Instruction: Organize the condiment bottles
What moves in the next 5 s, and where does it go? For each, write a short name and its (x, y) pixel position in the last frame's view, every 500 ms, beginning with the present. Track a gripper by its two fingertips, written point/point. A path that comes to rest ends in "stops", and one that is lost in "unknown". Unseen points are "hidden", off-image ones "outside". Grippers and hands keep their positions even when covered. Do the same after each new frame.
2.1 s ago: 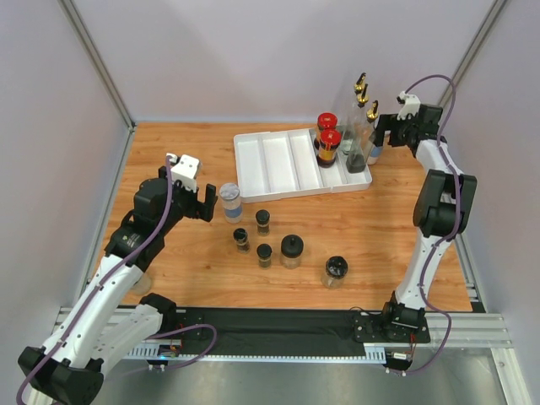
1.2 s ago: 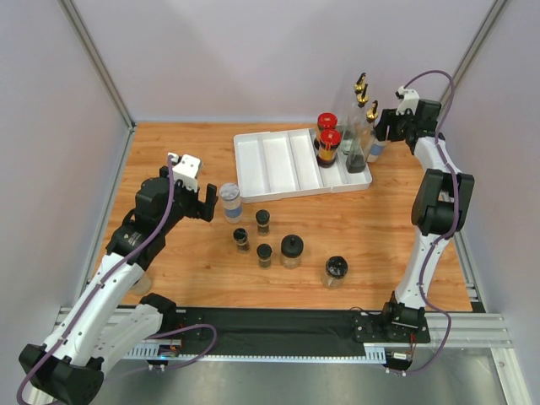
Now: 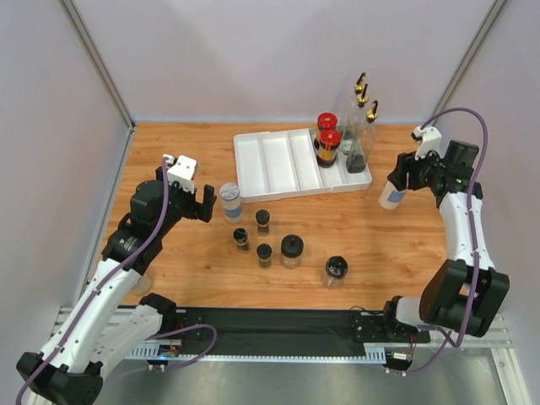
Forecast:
blue-labeled white shaker: (394, 192) (368, 201) (337, 192) (313, 165) (306, 147) (303, 135) stops
robot's right gripper: (390, 176)/(406, 171) (361, 191)/(375, 181) (327, 183)/(338, 169) (303, 154)/(313, 141) (295, 138)/(306, 126) (292, 126)/(304, 116) (291, 125)/(304, 116) (290, 127)/(303, 118) (287, 127)/(307, 114) (291, 115)/(313, 98) (300, 144)/(321, 123)

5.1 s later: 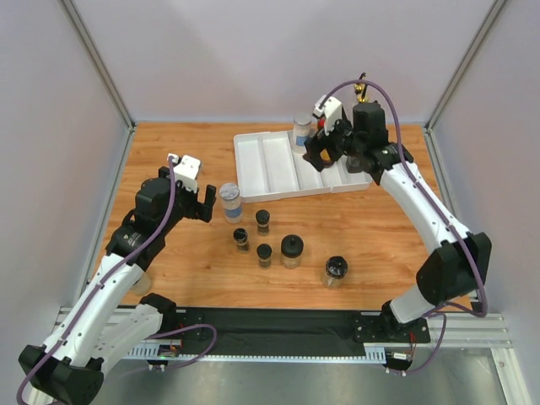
blue-labeled white shaker: (231, 202) (231, 202) (231, 202) (231, 202) (230, 204) (228, 202) (234, 185) (251, 166) (274, 155) (293, 145) (305, 140)
robot's left gripper: (186, 186)/(215, 198) (194, 188)/(222, 199) (208, 186)/(235, 192) (215, 191)/(242, 194) (219, 197)/(237, 199) (219, 197)/(237, 201) (221, 180)/(240, 187) (240, 159)/(257, 167) (265, 144)/(282, 153) (286, 138)/(302, 147) (297, 132)/(312, 141)
robot's right gripper: (305, 156)/(325, 134) (332, 185)/(353, 164) (336, 192)/(357, 172) stops

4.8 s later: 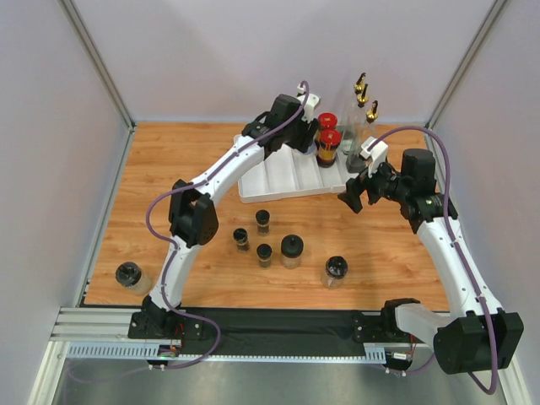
robot's left gripper: (296, 133)/(312, 142) (296, 135)/(311, 144) (295, 137)/(310, 145) (294, 141)/(309, 149) (294, 141)/(309, 149) (294, 136)/(313, 145) (288, 125)/(311, 137) (260, 126)/(286, 139) (217, 153)/(247, 162) (186, 186)/(218, 189) (160, 206)/(193, 199)

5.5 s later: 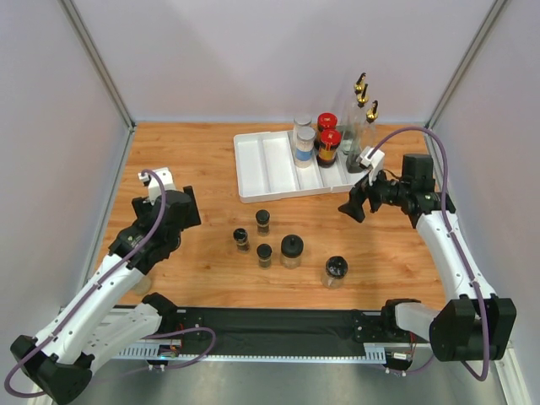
glass jar with glossy black lid: (335, 272) (335, 272) (335, 272) (335, 271) (334, 270) (332, 262) (329, 243) (316, 209) (298, 176) (280, 150) (278, 146)
robot's left gripper: (156, 215)/(189, 208) (181, 211)/(212, 217) (187, 215)/(216, 224) stops
robot's right gripper: (339, 207)/(354, 185) (336, 244)/(338, 214) (334, 277)/(328, 244) (336, 281)/(331, 250) (336, 281)/(331, 252) (335, 275)/(332, 257) (332, 250)/(332, 232) (318, 214)/(323, 198) (296, 171)/(303, 156) (279, 150)/(288, 136) (279, 149)/(288, 137)

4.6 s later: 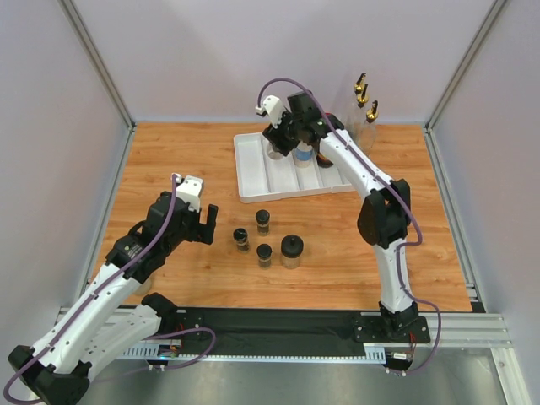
robot's left gripper: (185, 214)/(215, 223) (185, 214)/(215, 223) (185, 214)/(215, 223) (185, 214)/(215, 223) (185, 214)/(215, 223) (184, 214)/(214, 223) (189, 215)/(218, 225) (208, 217)/(233, 232) (240, 232)/(258, 252) (267, 235)/(282, 260) (285, 231)/(300, 255)
robot's right gripper: (277, 147)/(286, 134) (279, 150)/(288, 138) (279, 150)/(288, 137) (277, 151)/(289, 133) (270, 149)/(282, 129) (271, 159)/(283, 134) (302, 205)/(312, 178) (333, 221)/(347, 199) stops

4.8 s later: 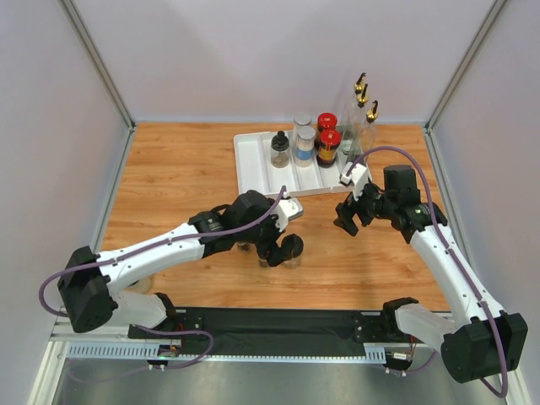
glass jar with black knob lid: (292, 251) (292, 251) (292, 251) (291, 241) (291, 228) (289, 208) (285, 175) (281, 160) (279, 154) (280, 160) (280, 163)
robot's left gripper: (278, 232)/(292, 257) (284, 232)/(299, 257) (287, 239)/(302, 262) (290, 241)/(301, 258) (288, 225)/(301, 243) (281, 198)/(295, 213) (272, 163)/(288, 177) (267, 150)/(283, 161) (267, 139)/(283, 148) (270, 152)/(285, 161) (271, 153)/(286, 161)

